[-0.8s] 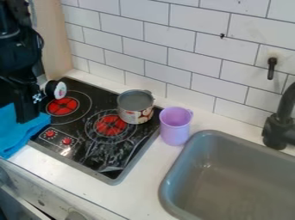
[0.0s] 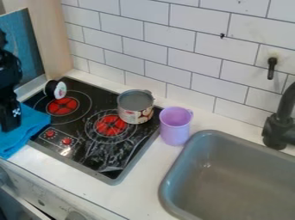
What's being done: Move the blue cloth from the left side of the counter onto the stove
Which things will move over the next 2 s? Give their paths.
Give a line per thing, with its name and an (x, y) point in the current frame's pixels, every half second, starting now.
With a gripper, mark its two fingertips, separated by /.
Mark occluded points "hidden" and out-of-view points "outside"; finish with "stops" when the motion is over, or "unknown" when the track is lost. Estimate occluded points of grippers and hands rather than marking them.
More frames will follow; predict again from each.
blue cloth: (11, 129) (11, 129) (11, 129) (31, 131) (51, 134)
black robot gripper: (11, 130)/(0, 116) (7, 143)/(0, 128) (7, 147)/(0, 132) (28, 142)/(14, 128) (49, 137)/(28, 125)

